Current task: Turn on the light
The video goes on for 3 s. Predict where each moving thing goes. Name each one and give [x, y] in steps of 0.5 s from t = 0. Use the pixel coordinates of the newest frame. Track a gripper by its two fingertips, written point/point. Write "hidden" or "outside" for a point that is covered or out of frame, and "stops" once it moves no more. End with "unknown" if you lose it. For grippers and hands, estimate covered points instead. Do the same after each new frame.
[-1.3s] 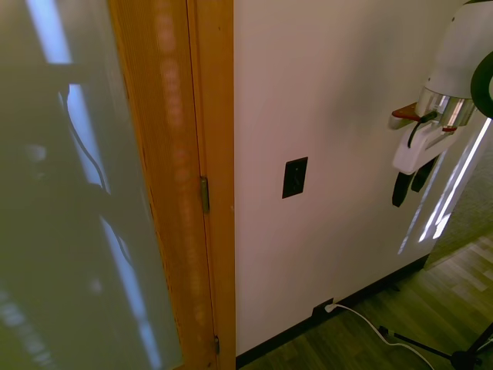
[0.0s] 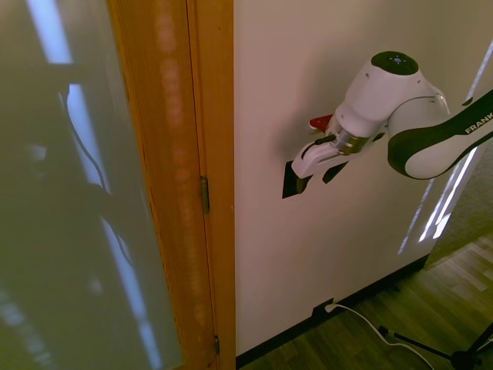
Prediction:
robot gripper: [299, 193]/[325, 183] [289, 193]/[315, 184] [283, 193]/[309, 184] [290, 193]/[303, 188] [295, 192]/[298, 190] [294, 189]/[297, 187] [295, 180]/[299, 178]

